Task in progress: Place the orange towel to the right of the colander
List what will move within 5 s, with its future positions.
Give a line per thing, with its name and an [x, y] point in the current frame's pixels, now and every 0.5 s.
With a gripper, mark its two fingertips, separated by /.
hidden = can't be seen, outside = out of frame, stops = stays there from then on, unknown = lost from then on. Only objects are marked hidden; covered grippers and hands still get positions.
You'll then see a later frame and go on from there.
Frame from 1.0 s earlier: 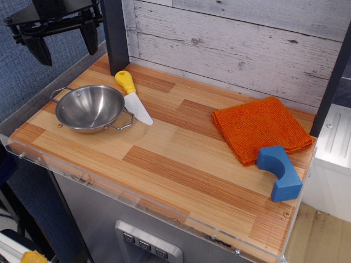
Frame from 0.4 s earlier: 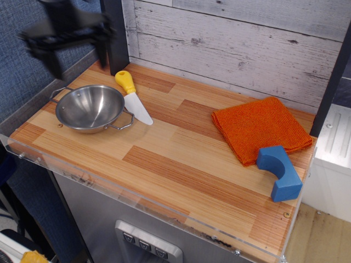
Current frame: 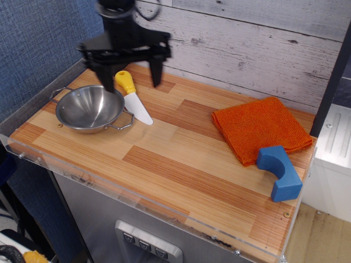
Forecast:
orange towel: [261, 129] [261, 129] [261, 129] [261, 129] [261, 129] [244, 136] [200, 152] [155, 154] [137, 155] stops
black robot gripper: [110, 92]/[156, 87] [166, 103]/[211, 100] [211, 105]/[253, 104] [222, 125]/[265, 126] [228, 137]/[269, 139] [212, 144]/[252, 145] [167, 157]/[208, 157] [123, 166]/[165, 161] [103, 165]/[145, 158] [105, 146]/[149, 137] [103, 102]/[150, 91]

